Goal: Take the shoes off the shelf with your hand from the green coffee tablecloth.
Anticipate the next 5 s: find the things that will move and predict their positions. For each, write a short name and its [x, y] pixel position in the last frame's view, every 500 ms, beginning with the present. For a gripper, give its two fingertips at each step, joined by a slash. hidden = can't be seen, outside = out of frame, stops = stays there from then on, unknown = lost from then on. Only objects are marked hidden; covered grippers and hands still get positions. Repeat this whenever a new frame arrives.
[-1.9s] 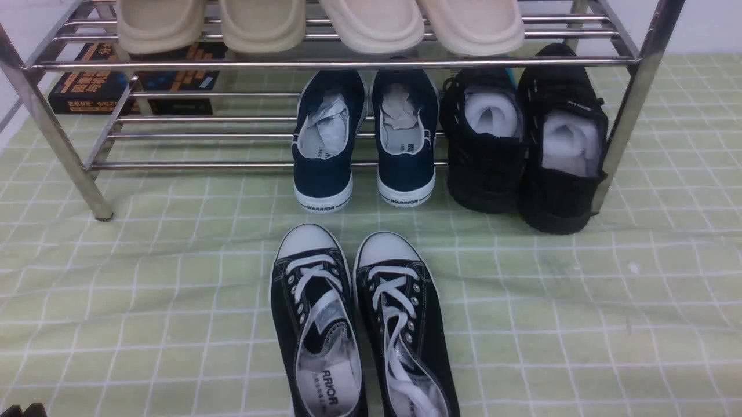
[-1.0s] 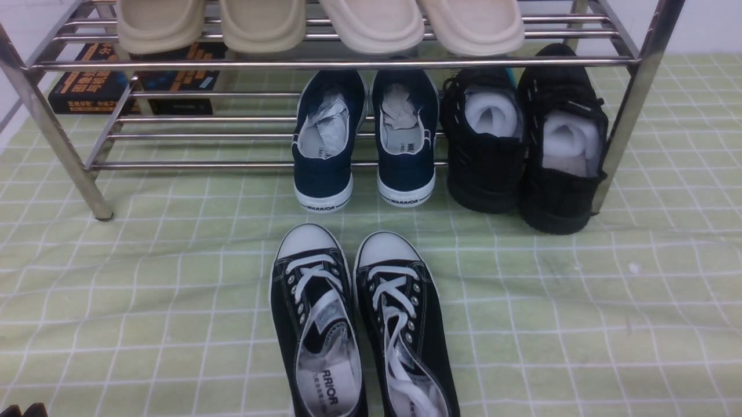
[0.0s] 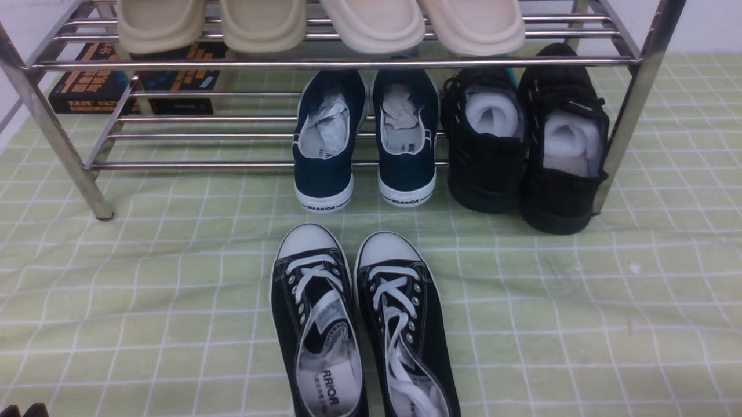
black knit sneaker: [483, 138] [483, 138] [483, 138] [483, 138] [483, 140] [486, 144] [499, 158] [523, 181] [511, 230] [507, 248] [491, 300]
black knit sneaker: [562, 141] [562, 141] [562, 141] [562, 142] [562, 143] [563, 148] [566, 170] [561, 168] stops
robot's right gripper: outside outside [617, 233]/[630, 234] [480, 151]/[515, 138] [460, 150]/[494, 135] [483, 161]/[485, 160] [507, 140]/[509, 139] [536, 152]/[538, 151] [498, 216]/[499, 214] [516, 204]/[518, 201] [489, 299]/[491, 296]

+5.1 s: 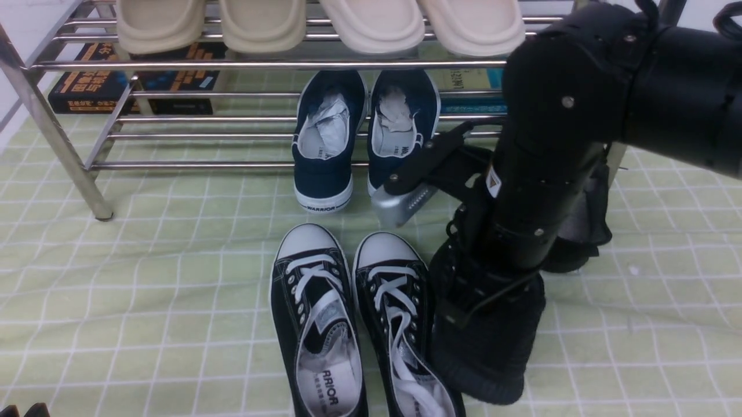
black knit sneaker: [487, 313] [508, 313] [522, 315] stops
black knit sneaker: [560, 168] [560, 168] [560, 168] [560, 168] [560, 168] [562, 170] [579, 192] [639, 299] [636, 314] [622, 311] [617, 313]
robot's right gripper: [478, 305]/[480, 302] [510, 310]/[513, 305] [518, 367]/[533, 346] [494, 228]/[538, 204] [519, 210]/[561, 201] [543, 206]/[545, 206] [611, 202]/[613, 201] [683, 314]/[686, 313] [661, 329]/[664, 328] [607, 347]/[612, 345] [571, 335]/[621, 322]

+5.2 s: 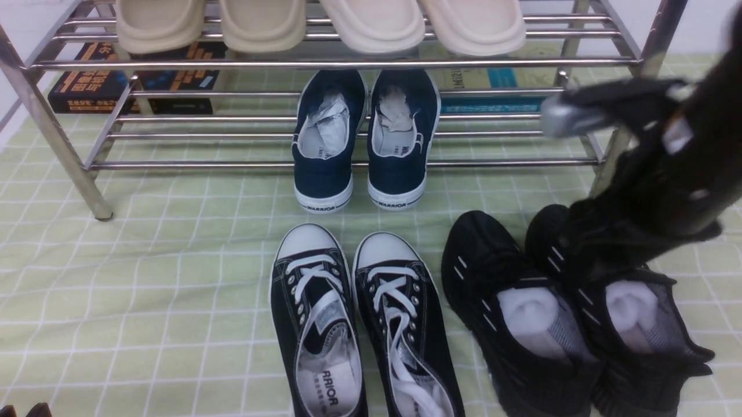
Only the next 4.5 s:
robot's right gripper: [574, 272]/[628, 255] outside outside outside outside outside outside outside stops

